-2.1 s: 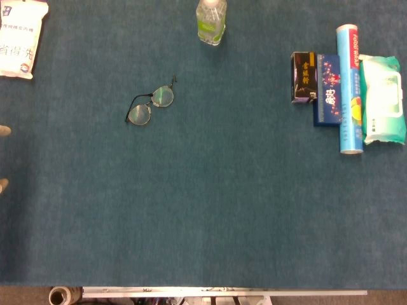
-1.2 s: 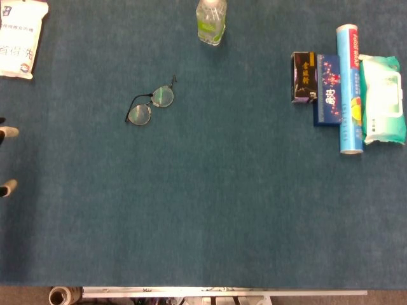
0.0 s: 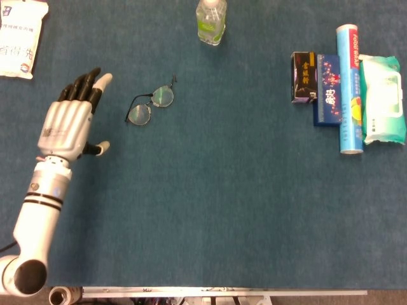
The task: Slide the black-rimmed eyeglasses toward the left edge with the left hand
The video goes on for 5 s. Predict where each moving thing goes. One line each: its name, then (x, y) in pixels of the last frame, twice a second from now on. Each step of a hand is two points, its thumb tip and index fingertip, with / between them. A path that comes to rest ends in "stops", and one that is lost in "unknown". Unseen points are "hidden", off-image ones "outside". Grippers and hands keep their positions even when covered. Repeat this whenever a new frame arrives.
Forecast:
black-rimmed eyeglasses: (151, 104) (151, 104) (151, 104) (151, 104) (151, 104) (151, 104) (151, 104) (147, 105) (144, 109) stops
left robot hand: (107, 144)/(110, 76) (121, 129)/(121, 61) (132, 120)/(129, 54) (138, 115)/(134, 48) (145, 109)/(138, 42) (148, 105)/(141, 39) (139, 103)/(131, 37) (127, 102)/(117, 36) (113, 101)/(100, 35) (110, 103)/(98, 38) (120, 107)/(109, 44)

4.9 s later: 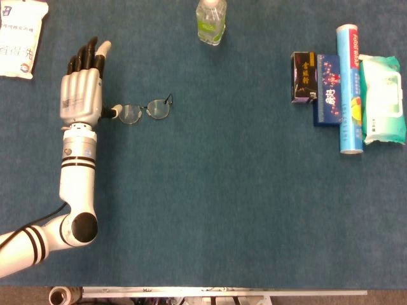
black-rimmed eyeglasses: (142, 110) (142, 110) (142, 110) (142, 110) (142, 110) (138, 111) (123, 112) (108, 113) (105, 112) stops
left robot hand: (120, 107)/(108, 43) (123, 105)/(111, 45) (114, 108)/(103, 48) (113, 110)/(102, 50) (114, 104)/(104, 44) (104, 102)/(91, 43) (88, 104)/(73, 44) (72, 107)/(57, 48) (76, 111)/(59, 48) (71, 118)/(53, 53) (44, 120)/(27, 55)

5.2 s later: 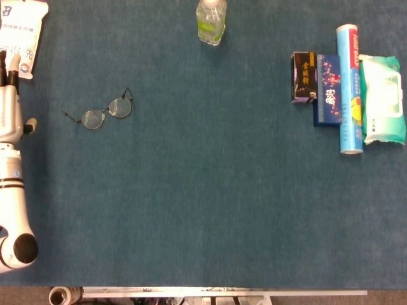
black-rimmed eyeglasses: (104, 112) (104, 112) (104, 112) (104, 114) (102, 116) (98, 120) (93, 123) (89, 126) stops
left robot hand: (33, 121)/(17, 56) (49, 105)/(37, 43) (66, 100)/(56, 40) (87, 100)/(79, 42) (100, 104)/(96, 47) (104, 108)/(101, 53) (100, 109)/(97, 55) (96, 109)/(92, 56) (92, 105)/(86, 49) (95, 105)/(88, 43) (112, 112)/(108, 49)

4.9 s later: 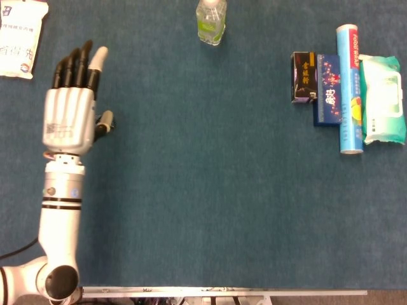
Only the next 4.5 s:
left robot hand: (109, 113)/(104, 49) (126, 110)/(126, 49) (112, 103)/(112, 48) (91, 106)/(87, 51) (76, 110)/(68, 57) (72, 116)/(63, 64) (71, 122)/(63, 72) (72, 126)/(64, 77) (73, 130)/(65, 81) (58, 123)/(49, 69)

